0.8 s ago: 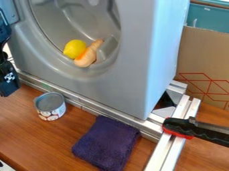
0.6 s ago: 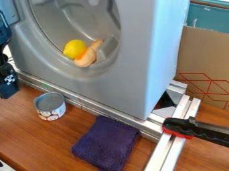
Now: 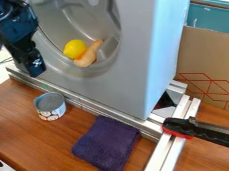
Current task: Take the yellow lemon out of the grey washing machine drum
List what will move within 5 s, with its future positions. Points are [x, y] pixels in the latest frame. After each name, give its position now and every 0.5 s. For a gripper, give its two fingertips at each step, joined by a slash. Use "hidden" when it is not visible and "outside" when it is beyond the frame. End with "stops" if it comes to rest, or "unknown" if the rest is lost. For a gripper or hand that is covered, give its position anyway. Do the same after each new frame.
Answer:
yellow lemon: [75, 49] [75, 49] [75, 49] [75, 49] [73, 48] [72, 47] [65, 43] [31, 50] [1, 59] hidden hidden
black robot gripper: [34, 77]/[19, 65] [51, 61]/[34, 52] [65, 53]/[47, 46] [72, 54]/[54, 47] [76, 55]/[59, 49] [78, 56]/[61, 50] [71, 52]/[55, 46] [38, 58]/[26, 52] [8, 67]/[0, 60] outside outside

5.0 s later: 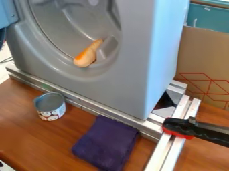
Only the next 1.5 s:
yellow lemon: hidden [2, 117] [4, 117] [7, 117]
black robot gripper: outside [6, 125]/[0, 118] [10, 125]/[0, 118] [14, 125]/[0, 118]

